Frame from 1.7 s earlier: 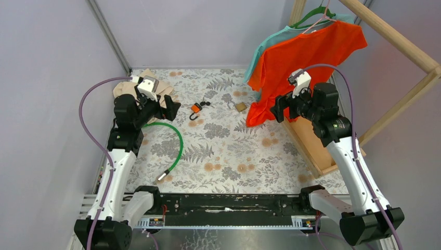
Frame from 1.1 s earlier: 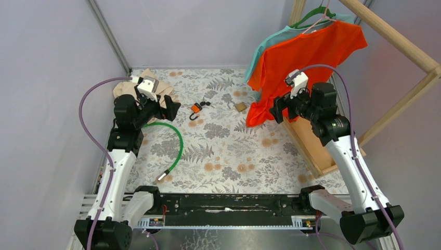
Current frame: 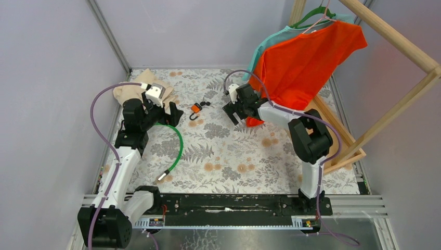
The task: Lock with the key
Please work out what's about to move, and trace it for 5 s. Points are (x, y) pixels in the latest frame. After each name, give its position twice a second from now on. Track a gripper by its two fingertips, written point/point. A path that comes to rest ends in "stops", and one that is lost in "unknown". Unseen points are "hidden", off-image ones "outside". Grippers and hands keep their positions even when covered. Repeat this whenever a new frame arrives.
brass padlock: hidden hidden hidden hidden (232, 117) (233, 122) (232, 126) (232, 128) (229, 128) stops
robot's left gripper: (166, 103)/(183, 110) (166, 104)/(183, 110) (167, 104)/(184, 111) (167, 104)/(184, 111) (199, 108)/(208, 121) (220, 112)/(224, 123) (223, 123)/(224, 128) (224, 128)/(224, 128) (223, 127)/(223, 128) (223, 123)/(223, 123) (224, 120)/(224, 121)
robot's right gripper: (233, 119)/(246, 108) (235, 111)/(247, 102) (236, 111)/(245, 105) (240, 116)/(247, 111) (238, 113)/(244, 106) (235, 127)/(238, 120) (235, 129)/(236, 122) (234, 133)/(235, 127) (233, 134)/(235, 125) (232, 133)/(234, 121) (228, 136)/(228, 130)

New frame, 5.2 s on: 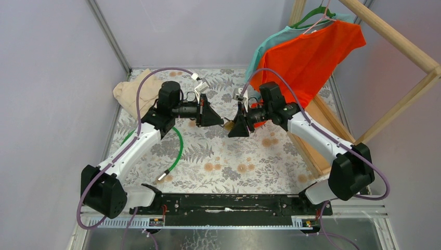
brass padlock: (228, 124) (228, 127) (228, 129) (228, 129) (229, 130) (230, 130) (231, 130) (232, 130) (234, 131) (236, 134) (238, 136)
robot's left gripper: (224, 120)/(224, 120) (224, 121)/(224, 122) (224, 123)/(224, 123) (225, 123)/(225, 123) (227, 125)/(228, 126) (229, 126)/(229, 126) (231, 126)/(231, 127) (232, 126)/(232, 126) (235, 129)/(235, 129) (236, 130)/(236, 130) (238, 135)/(238, 135)
robot's right gripper: (228, 136)/(228, 129) (228, 131)/(229, 129) (228, 135)/(228, 133) (228, 135)/(228, 133) (229, 135)/(229, 133) (230, 135)/(231, 133) (232, 135)/(232, 133) (233, 134)/(233, 132) (235, 136)/(236, 135) (236, 136)/(237, 134) (239, 140)/(240, 139)

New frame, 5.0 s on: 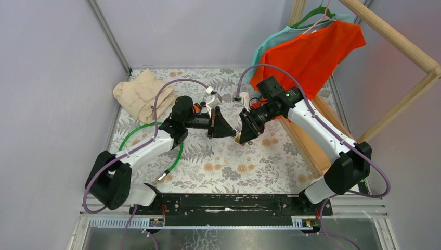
brass padlock: (238, 136) (239, 139) (236, 137) (234, 132) (234, 133) (235, 133) (234, 131) (235, 125) (235, 121) stops
robot's left gripper: (238, 135)/(238, 135) (240, 139)/(240, 139) (234, 137)/(234, 140) (230, 130)/(228, 140) (229, 132)/(229, 136) (230, 132)/(230, 133) (230, 131)/(230, 131) (228, 124)/(228, 124) (228, 122)/(228, 122) stops
robot's right gripper: (239, 140)/(240, 139) (241, 144)/(242, 142) (238, 141)/(238, 138) (238, 136)/(238, 132) (238, 136)/(238, 133) (238, 136)/(238, 133) (237, 137)/(237, 133) (237, 127)/(238, 117) (237, 126)/(237, 118) (236, 125)/(236, 122) (235, 125)/(235, 123)

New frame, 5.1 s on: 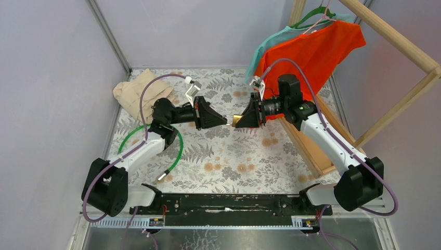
brass padlock: (235, 120) (234, 121) (234, 121) (235, 122) (235, 126) (234, 129) (234, 131) (232, 132) (231, 134) (230, 134) (227, 128)
robot's left gripper: (228, 120)/(228, 120) (229, 121)/(229, 121) (230, 121)/(230, 121) (232, 123)/(232, 123) (231, 128)/(231, 128) (230, 128)/(231, 131) (231, 130)/(231, 130) (228, 133)/(228, 133) (226, 133)/(226, 133) (226, 133)/(226, 133) (223, 128)/(223, 128)
robot's right gripper: (235, 125)/(235, 123) (234, 127)/(234, 125) (233, 124)/(233, 122) (234, 127)/(234, 125) (235, 135)/(235, 132) (236, 136)/(236, 133) (234, 137)/(234, 134) (235, 139)/(236, 128) (240, 142)/(240, 135) (238, 137)/(238, 137) (254, 146)/(254, 146)

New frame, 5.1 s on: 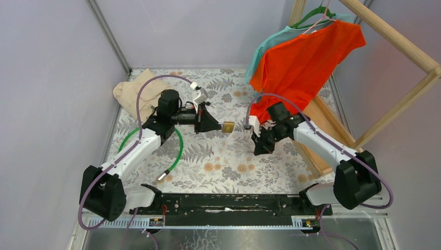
brass padlock: (227, 127) (224, 120) (221, 116) (241, 132) (245, 137) (246, 140) stops
robot's left gripper: (222, 125)/(222, 125) (219, 118)/(219, 118) (217, 115)/(217, 115) (237, 130)/(237, 130) (247, 137)/(247, 137) (242, 139)/(246, 139) (216, 116)/(226, 121) (197, 105)/(208, 109) (190, 110)/(197, 112) (189, 112)/(193, 113) (190, 115)/(191, 115)
robot's right gripper: (255, 154)/(255, 154) (250, 162)/(250, 161) (253, 155)/(258, 146) (265, 147)/(274, 136) (271, 145)/(281, 134) (272, 146)/(282, 136) (274, 145)/(286, 135) stops

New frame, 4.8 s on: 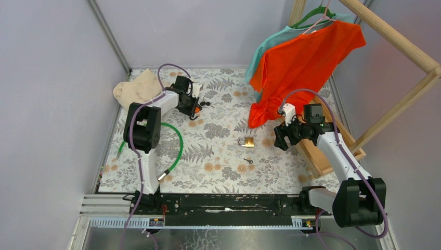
orange padlock: (196, 111) (196, 115) (207, 119) (226, 116) (233, 121) (234, 124) (237, 125) (243, 124) stops
black-headed keys: (205, 104) (206, 106) (218, 114) (239, 113) (244, 117) hidden hidden hidden hidden hidden hidden
robot's left gripper: (189, 114)/(192, 115) (191, 116)/(191, 116) (202, 121)/(202, 121) (219, 116)/(219, 116) (228, 120)/(228, 120) (230, 122)/(230, 122) (230, 119)/(231, 124) (229, 118)/(232, 129) (234, 122)/(235, 130) (235, 124)/(235, 129) (235, 121)/(235, 122)
robot's right gripper: (275, 144)/(286, 135) (274, 144)/(285, 135) (265, 139)/(274, 128) (247, 126)/(251, 113) (240, 127)/(243, 112) (238, 128)/(239, 122) (239, 129)/(240, 125) (245, 127)/(246, 123) stops

